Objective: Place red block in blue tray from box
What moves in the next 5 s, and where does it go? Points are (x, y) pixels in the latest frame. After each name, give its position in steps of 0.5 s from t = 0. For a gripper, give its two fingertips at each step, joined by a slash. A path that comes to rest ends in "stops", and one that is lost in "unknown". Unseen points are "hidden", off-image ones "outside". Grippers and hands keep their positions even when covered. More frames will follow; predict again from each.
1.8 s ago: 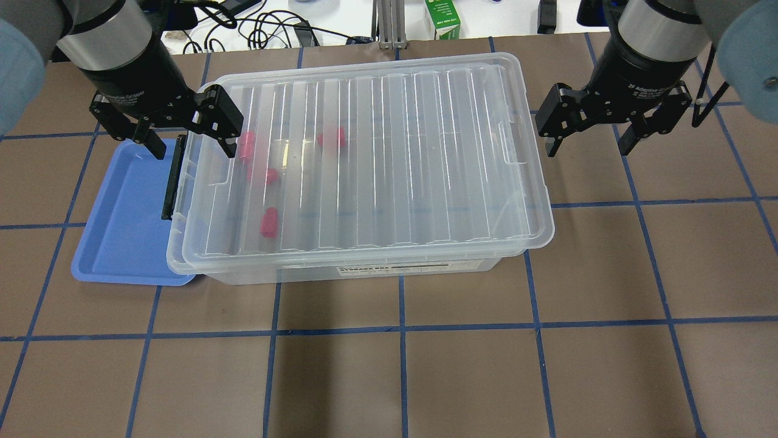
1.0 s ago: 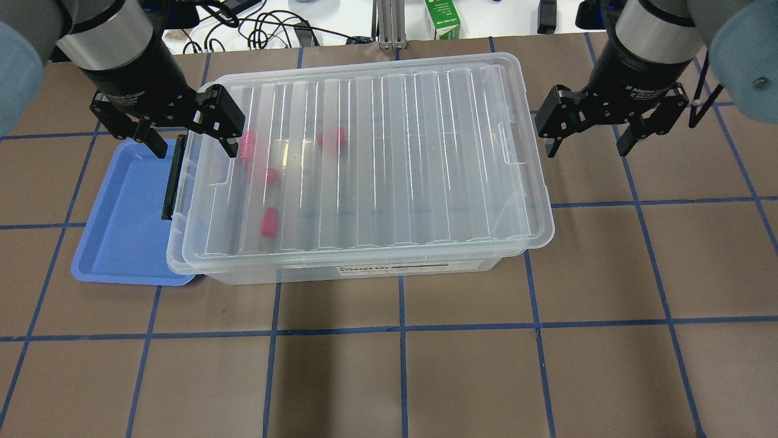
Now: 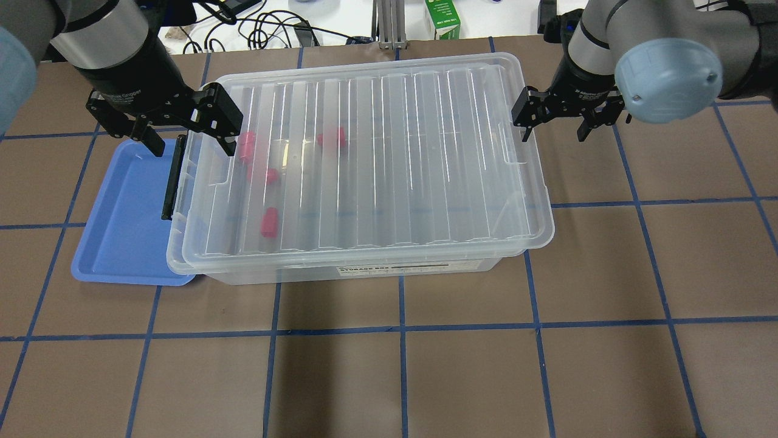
clear plastic box lid: (367, 161) (367, 161) (369, 160) (381, 159) (407, 157) (430, 155) (452, 153) (466, 153) (480, 152) (487, 152) (492, 152)
robot's right gripper: (526, 137)/(578, 137) (521, 141)/(571, 141) (527, 146)/(578, 145) (536, 144)/(587, 141) (560, 139)/(612, 138) (586, 137)/(638, 134) (605, 137)/(658, 132) (622, 136)/(675, 130) (632, 136)/(685, 129) (637, 136)/(691, 129) (646, 138)/(700, 128)

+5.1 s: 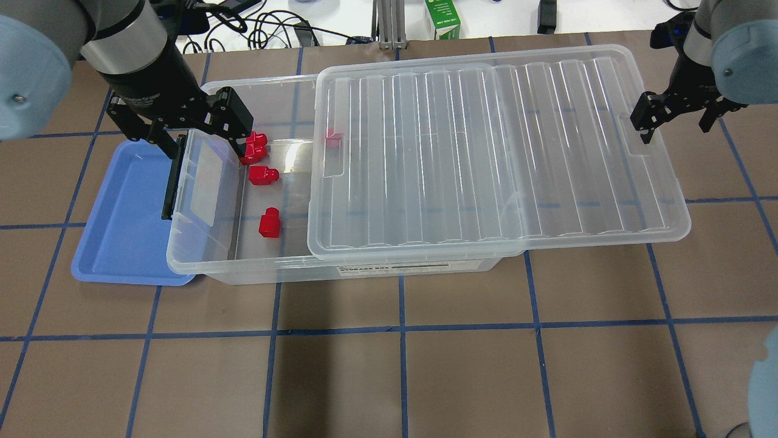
red block: (270, 223) (270, 223) (270, 223) (270, 223) (270, 223) (270, 223) (270, 223) (270, 222) (269, 222) (264, 212) (226, 195)
robot's left gripper: (179, 154)/(241, 152) (191, 166)/(250, 165) (212, 186)/(264, 188) (224, 199)/(272, 201) (235, 210)/(280, 212) (240, 220)/(283, 222) (242, 226)/(284, 226) (247, 231)/(287, 232) (261, 232)/(279, 233) (258, 218)/(274, 219) (237, 195)/(254, 195)
robot's right gripper: (646, 138)/(701, 128) (649, 115)/(707, 105) (631, 98)/(693, 85) (607, 101)/(666, 90) stops

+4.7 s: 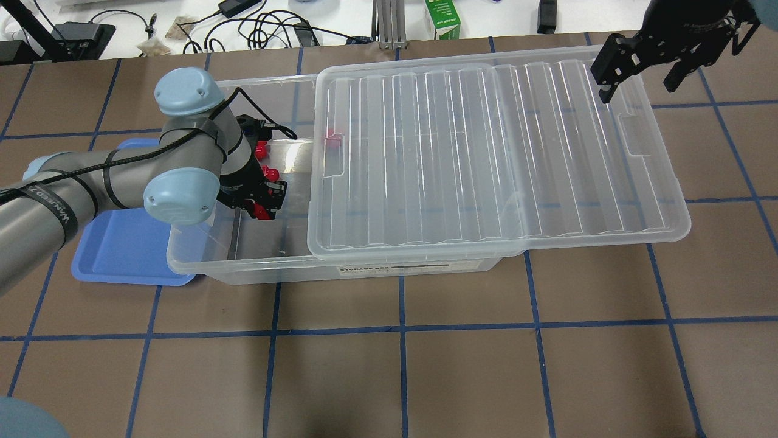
clear plastic box lid: (494, 152) (494, 152) (494, 152) (494, 152) (494, 152) (493, 152) (488, 152) (474, 154) (439, 155) (404, 157) (381, 159)
red block: (261, 207) (205, 188) (149, 171) (110, 188) (130, 209) (138, 215) stops
robot's left gripper: (253, 211)/(269, 211) (220, 185)/(238, 186) (144, 179)/(163, 179) (95, 197)/(111, 199) (122, 218)/(135, 221) (129, 224)/(143, 226) (108, 211)/(142, 215) (87, 180)/(128, 185) (117, 157)/(169, 162) (172, 156)/(227, 159) (183, 151)/(243, 151)
robot's right gripper: (605, 98)/(665, 88) (612, 98)/(672, 87) (655, 100)/(714, 95) (671, 108)/(725, 102) (674, 123)/(726, 116) (668, 135)/(718, 129) (660, 137)/(709, 132) (633, 137)/(681, 129) (603, 136)/(651, 128) (573, 137)/(622, 129) (545, 139)/(595, 132)

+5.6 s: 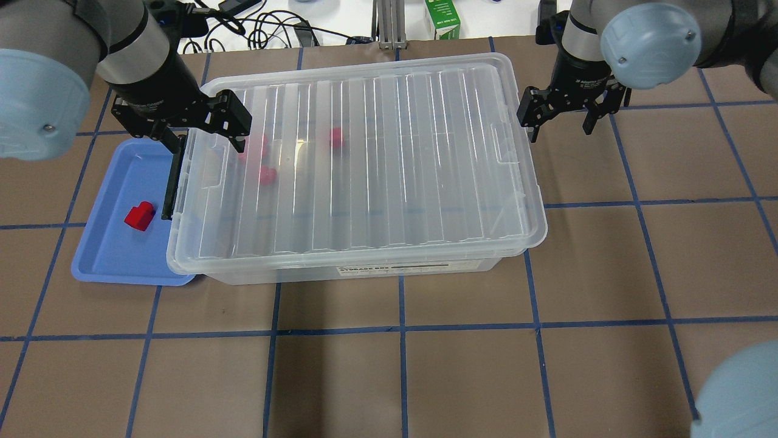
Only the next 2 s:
robot's right gripper: (534, 138)/(584, 131) (549, 114)/(605, 106) (548, 117)/(610, 114) stops

